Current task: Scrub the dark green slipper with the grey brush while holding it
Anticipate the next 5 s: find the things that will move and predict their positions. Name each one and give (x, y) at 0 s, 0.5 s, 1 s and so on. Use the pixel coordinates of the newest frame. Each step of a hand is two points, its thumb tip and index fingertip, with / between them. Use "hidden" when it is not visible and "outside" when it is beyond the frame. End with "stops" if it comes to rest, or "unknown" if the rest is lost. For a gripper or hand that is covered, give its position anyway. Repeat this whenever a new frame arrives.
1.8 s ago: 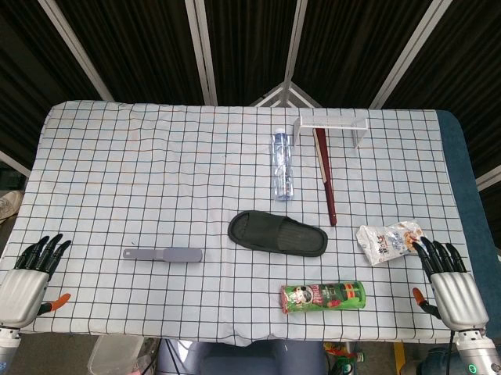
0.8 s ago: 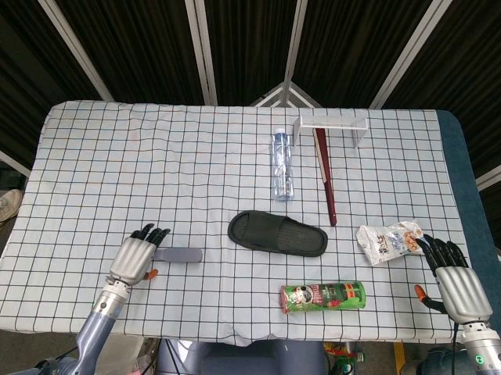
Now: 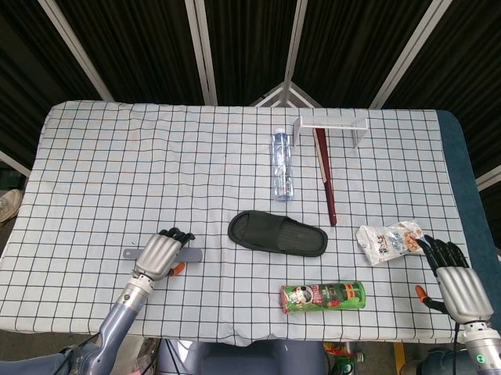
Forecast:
grey brush: (163, 255) (163, 255) (162, 258) (161, 255) (166, 235) (188, 211) (215, 203) (236, 207) (244, 212) (251, 217) (253, 221)
left robot hand: (184, 264)/(194, 237) (186, 263)/(194, 241) (186, 265)/(192, 247) (187, 261)/(192, 243) (190, 240)/(196, 222) (213, 217)/(218, 200) (238, 210)/(245, 193) (259, 215)/(265, 198) (267, 220)/(273, 204) (273, 226)/(280, 210) (276, 231)/(283, 216)
right robot hand: (417, 286)/(417, 240) (417, 286)/(417, 240) (418, 286)/(418, 240) (418, 286)/(418, 240) (390, 278)/(380, 240) (323, 276)/(304, 247) (288, 273)/(268, 247) (278, 274)/(255, 250) (273, 278)/(250, 254) stops

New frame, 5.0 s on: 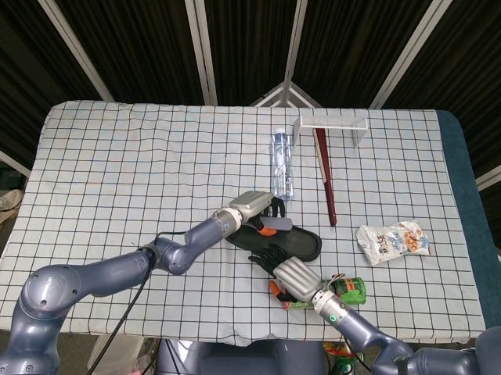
grey brush: (253, 221) (234, 226) (227, 228) (236, 227) (232, 229) (224, 229) (211, 225) (175, 245) (135, 264) (136, 254) (138, 253)
left robot hand: (276, 231)/(283, 216) (258, 232)/(265, 214) (253, 231)/(259, 211) (263, 228)/(267, 207) (258, 230)/(263, 209) (250, 231)/(256, 210) (238, 228)/(244, 206) (201, 249)/(210, 228) (162, 273)/(175, 255) (157, 271)/(178, 248) (151, 270)/(181, 234)
right robot hand: (271, 281)/(249, 258) (273, 280)/(251, 257) (275, 280)/(252, 256) (276, 280)/(253, 257) (274, 282)/(252, 258) (274, 282)/(251, 259) (296, 274)/(276, 248) (364, 251)/(349, 217) (402, 259)/(391, 223) stops

